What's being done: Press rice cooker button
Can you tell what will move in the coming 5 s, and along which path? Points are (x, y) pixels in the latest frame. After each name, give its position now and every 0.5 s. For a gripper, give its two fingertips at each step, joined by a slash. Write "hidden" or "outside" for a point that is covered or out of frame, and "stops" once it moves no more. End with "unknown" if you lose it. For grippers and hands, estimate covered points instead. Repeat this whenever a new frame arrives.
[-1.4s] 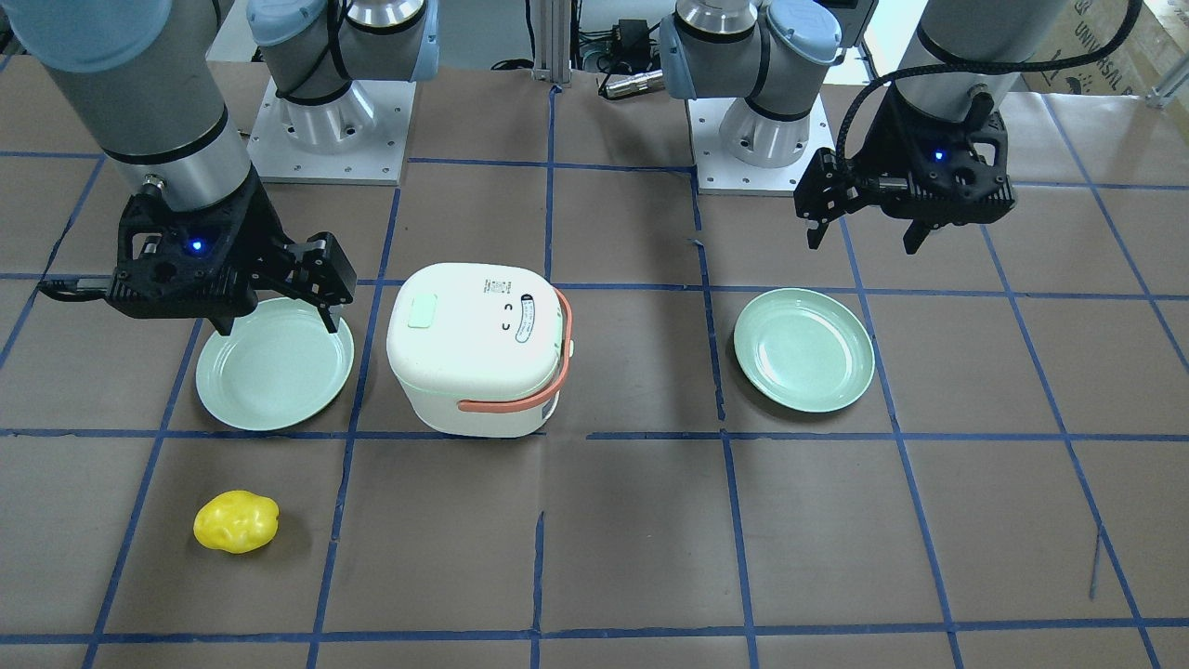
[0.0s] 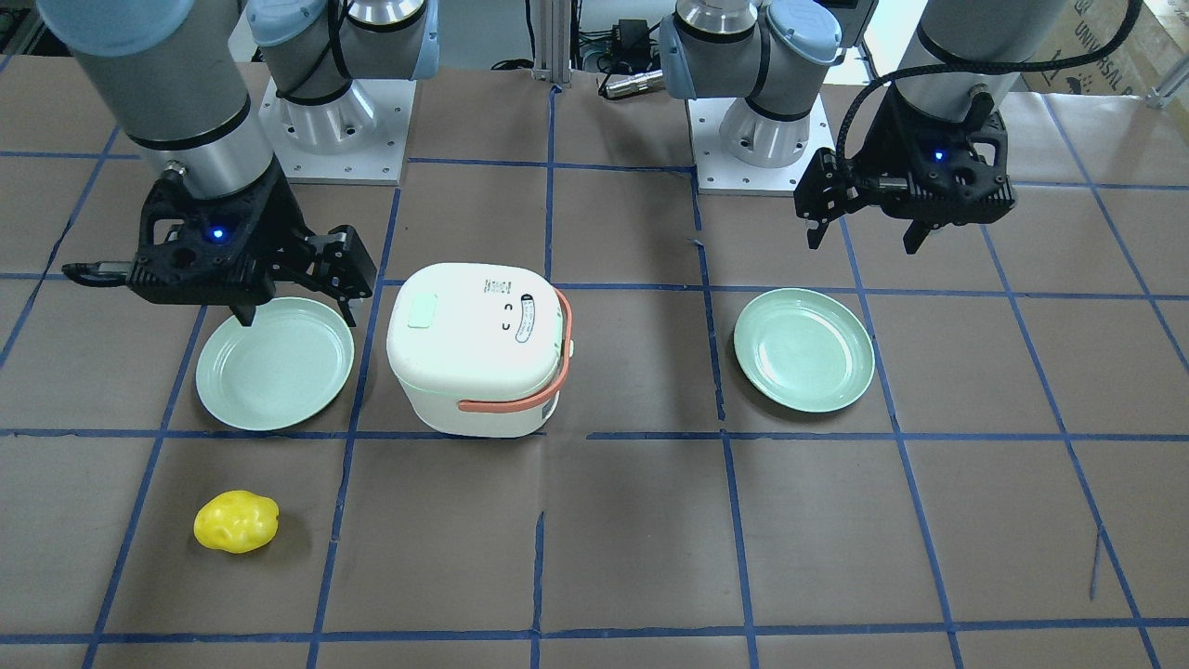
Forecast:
robot's right gripper: (360, 317)/(265, 314) (439, 299)/(355, 292) (423, 300)/(389, 297) (401, 304)/(400, 304) (397, 304)/(396, 304) (406, 306)/(404, 305) (413, 306)/(408, 306) stops

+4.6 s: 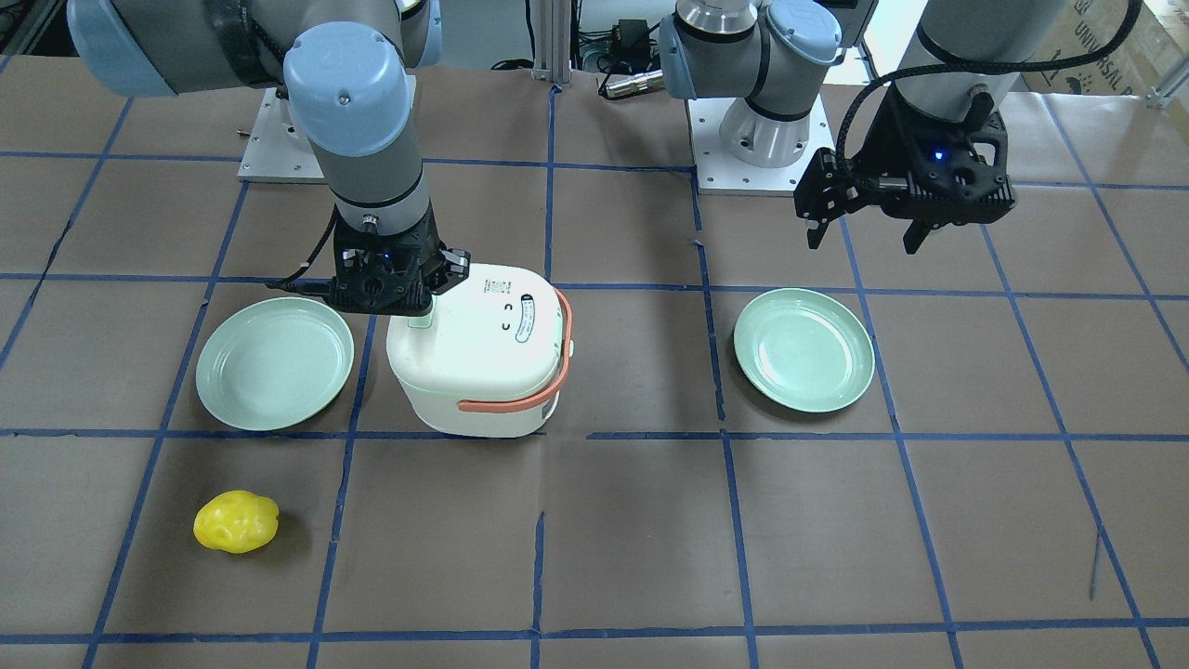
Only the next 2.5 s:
white rice cooker lid: (476, 325) (476, 325) (480, 314) (485, 302) (507, 292) (540, 283)
robot's right gripper: (418, 305)/(414, 304) (420, 305)/(416, 305) (420, 305)/(414, 304) (418, 294)/(369, 291) (360, 294)/(265, 291) (337, 292)/(240, 289)

